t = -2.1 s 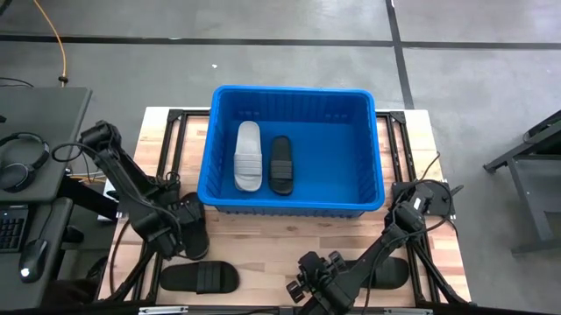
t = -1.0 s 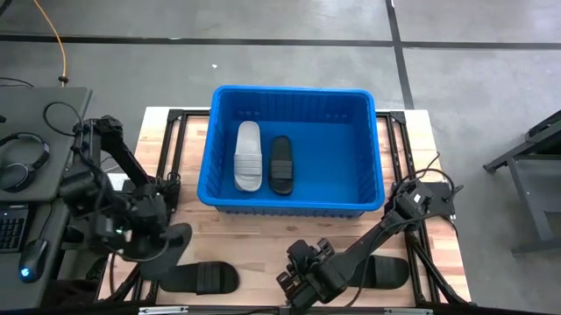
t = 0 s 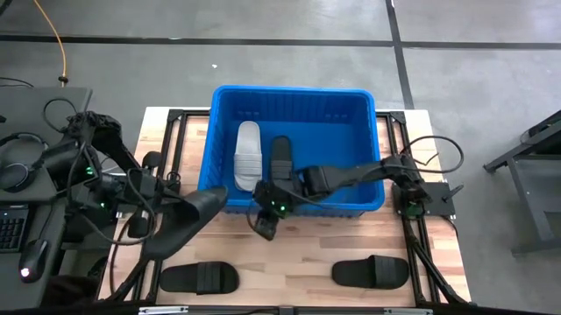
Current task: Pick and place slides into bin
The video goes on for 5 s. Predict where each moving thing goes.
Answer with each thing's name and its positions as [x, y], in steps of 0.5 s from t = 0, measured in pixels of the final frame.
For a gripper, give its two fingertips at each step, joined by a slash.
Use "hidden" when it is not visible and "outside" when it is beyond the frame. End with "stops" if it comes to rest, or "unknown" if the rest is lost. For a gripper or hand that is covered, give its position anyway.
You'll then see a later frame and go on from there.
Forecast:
black slide sandal: [185, 223] [192, 215] [199, 207] [206, 203] [210, 201] [208, 203] [216, 197] [223, 164] [229, 124] [222, 116] [212, 116]
robot's left gripper: [182, 201]/[182, 201] [187, 196]/[187, 196] [195, 190]/[195, 190] [202, 183]/[202, 183] [206, 185]/[206, 185] [206, 184]/[206, 184] [203, 181]/[203, 182] [188, 147]/[192, 159] [177, 130]/[181, 139] [181, 136]/[183, 139] [181, 130]/[182, 132]
robot's right gripper: [255, 224]/[258, 217] [256, 211]/[258, 206] [243, 168]/[246, 167] [243, 158]/[249, 157] [239, 169]/[245, 169] [236, 175]/[237, 175] [241, 172]/[241, 172] [256, 148]/[257, 148] [265, 112]/[265, 112] [267, 106]/[267, 106] [254, 110]/[254, 110]

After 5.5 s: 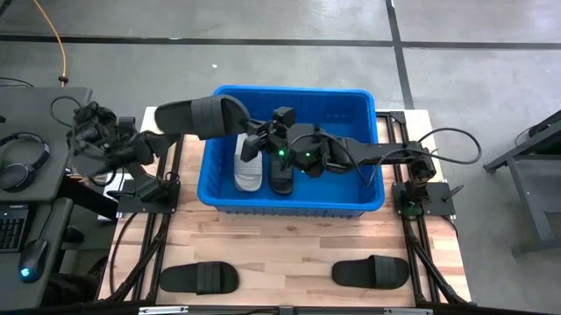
black slide sandal: [202, 116] [199, 117] [197, 118] [194, 122] [191, 150] [193, 174] [197, 188] [201, 191] [204, 195] [214, 195] [247, 155]
robot's left gripper: [181, 133]/[182, 134] [176, 123]/[176, 125] [173, 120]/[173, 120] [168, 115]/[168, 116] [168, 136]/[168, 137] [173, 155]/[172, 156] [178, 166]/[178, 168] [181, 170]/[181, 172] [185, 176]/[185, 178] [186, 170]/[186, 174] [172, 142]/[170, 151]
robot's right gripper: [242, 120]/[242, 120] [236, 131]/[236, 131] [230, 157]/[230, 157] [233, 192]/[239, 187] [257, 170]/[265, 165] [244, 145]/[251, 142] [220, 160]/[225, 157] [211, 176]/[216, 172] [210, 188]/[215, 184] [215, 185]/[216, 185] [253, 146]/[254, 146]

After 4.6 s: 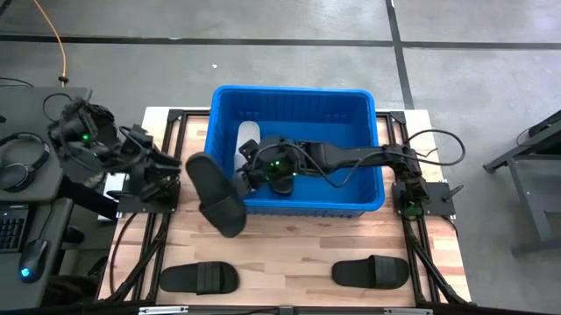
black slide sandal: [216, 194] [255, 145] [255, 135] [255, 126] [250, 108] [258, 141] [288, 141] [288, 146] [282, 156] stops
robot's left gripper: [183, 164]/[183, 171] [170, 135]/[167, 142] [166, 130]/[164, 134] [166, 131]/[162, 136] [165, 130]/[161, 136] [166, 129]/[162, 134] [165, 127]/[161, 131] [165, 126]/[161, 130] [165, 127]/[161, 131] [165, 129]/[161, 134] [165, 131]/[161, 137]
robot's right gripper: [220, 185]/[221, 184] [258, 139]/[259, 138] [276, 128]/[277, 128] [272, 140]/[274, 139] [250, 101]/[251, 101] [252, 150]/[253, 149] [303, 132]/[304, 132] [294, 137]/[294, 138] [287, 146]/[288, 147] [289, 146]/[290, 147] [282, 154]/[282, 154]

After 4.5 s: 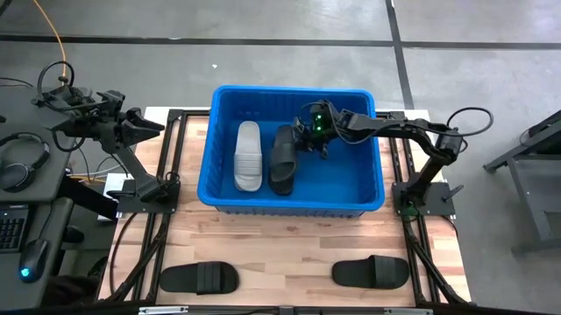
robot's left gripper: [165, 129]/[161, 134] [165, 131]/[161, 137] [166, 131]/[161, 137] [165, 131]/[161, 137] [165, 132]/[161, 137] [166, 132]/[161, 138] [167, 135]/[163, 142] [186, 159]/[185, 170] [194, 170]/[195, 181] [198, 176]/[199, 187] [198, 177]/[199, 190]
robot's right gripper: [289, 146]/[290, 147] [282, 154]/[282, 154] [282, 154]/[283, 155] [286, 156]/[291, 161] [288, 151]/[293, 156] [297, 144]/[302, 149] [318, 114]/[320, 119] [316, 155]/[318, 156] [337, 227]/[336, 225] [364, 276]/[366, 274] [346, 283]/[353, 283]

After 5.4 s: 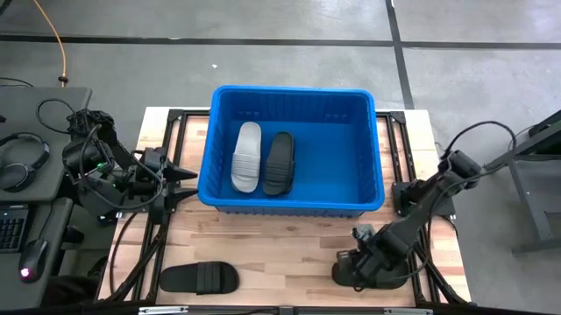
black slide sandal: [371, 272] [371, 272] [371, 272] [371, 272] [371, 272] [370, 274] [365, 275] [335, 264] [301, 228] [291, 221] [285, 215]
robot's left gripper: [198, 177]/[199, 190] [197, 172]/[198, 186] [190, 165]/[190, 178] [189, 163]/[188, 177] [189, 164]/[188, 178] [189, 167]/[188, 181] [189, 168]/[188, 182] [189, 175]/[186, 189] [189, 171]/[184, 180] [190, 166]/[187, 172] [197, 175]/[196, 179]
robot's right gripper: [353, 266]/[362, 264] [352, 266]/[362, 265] [357, 271]/[367, 271] [359, 272]/[368, 272] [367, 273]/[377, 272] [377, 270]/[386, 269] [381, 273]/[381, 273] [347, 266]/[347, 266] [293, 215]/[293, 215] [292, 232]/[292, 232] [290, 205]/[290, 205]

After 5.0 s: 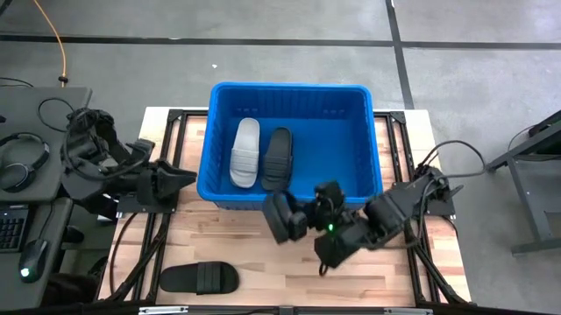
black slide sandal: [285, 215] [276, 199] [274, 223] [279, 235] [277, 243] [275, 250] stops
robot's left gripper: [197, 175]/[196, 179] [211, 200]/[209, 199] [233, 240]/[236, 236] [240, 269]/[245, 266] [246, 261]/[252, 259] [249, 268]/[255, 266] [242, 268]/[251, 269] [258, 249]/[265, 246] [253, 261]/[261, 259] [260, 283]/[269, 281] [266, 282]/[272, 281]
robot's right gripper: [290, 205]/[290, 205] [288, 183]/[288, 183] [278, 203]/[278, 203] [281, 214]/[281, 214] [279, 217]/[279, 217] [274, 230]/[274, 230] [279, 234]/[279, 234] [281, 232]/[281, 232] [279, 230]/[279, 230] [276, 228]/[276, 228] [271, 232]/[271, 232]

